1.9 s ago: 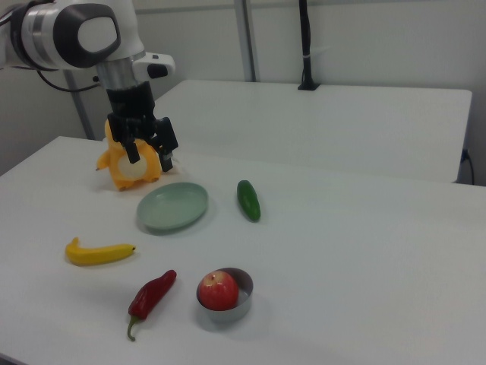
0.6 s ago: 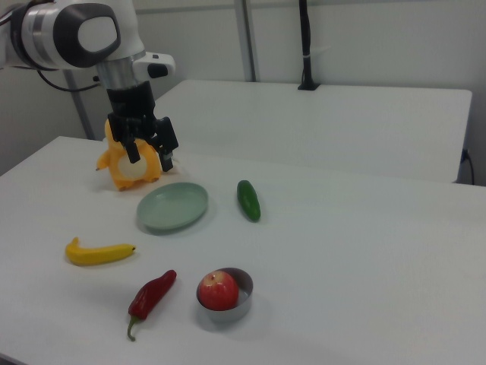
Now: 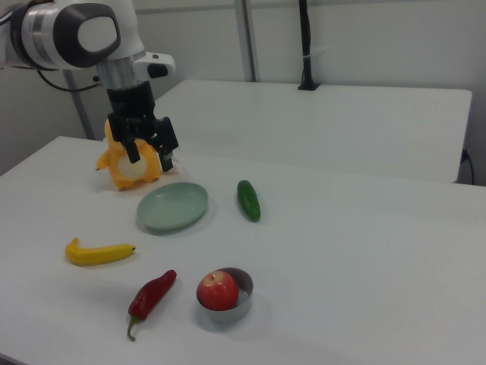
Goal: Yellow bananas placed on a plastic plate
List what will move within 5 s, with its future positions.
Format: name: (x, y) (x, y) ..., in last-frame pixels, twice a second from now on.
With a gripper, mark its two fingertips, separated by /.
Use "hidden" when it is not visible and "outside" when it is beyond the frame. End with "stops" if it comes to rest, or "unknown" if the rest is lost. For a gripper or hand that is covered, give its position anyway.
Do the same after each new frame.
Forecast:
yellow banana: (99, 254) (99, 254) (99, 254) (99, 254) (99, 254) (99, 254) (99, 254) (99, 254) (99, 254) (99, 254) (96, 242)
gripper: (168, 170)/(138, 163) (168, 170)/(138, 163) (169, 170)/(138, 164) (171, 170)/(138, 165) (140, 165)/(110, 160) (104, 173)/(84, 163) (98, 199)/(91, 182) (85, 235)/(85, 215) (87, 259)/(90, 236) (90, 265)/(93, 245) (93, 262)/(93, 254)

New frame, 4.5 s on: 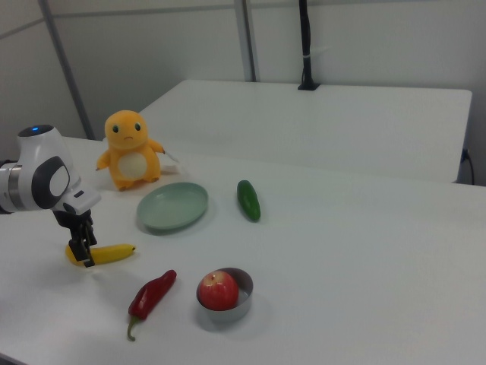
yellow banana: (99, 254) (96, 242) (93, 229) (96, 213) (105, 193) (127, 188) (143, 188) (158, 190) (170, 192) (173, 200) (174, 206)
gripper: (91, 265)/(93, 245) (93, 262)/(93, 254) (93, 252)/(94, 244) (90, 213)/(89, 207) (114, 195)/(107, 191) (152, 185)/(140, 183) (161, 171)/(150, 170) (181, 175)/(170, 174) (187, 186)/(176, 185) (189, 199)/(179, 197) (194, 198)/(174, 195)

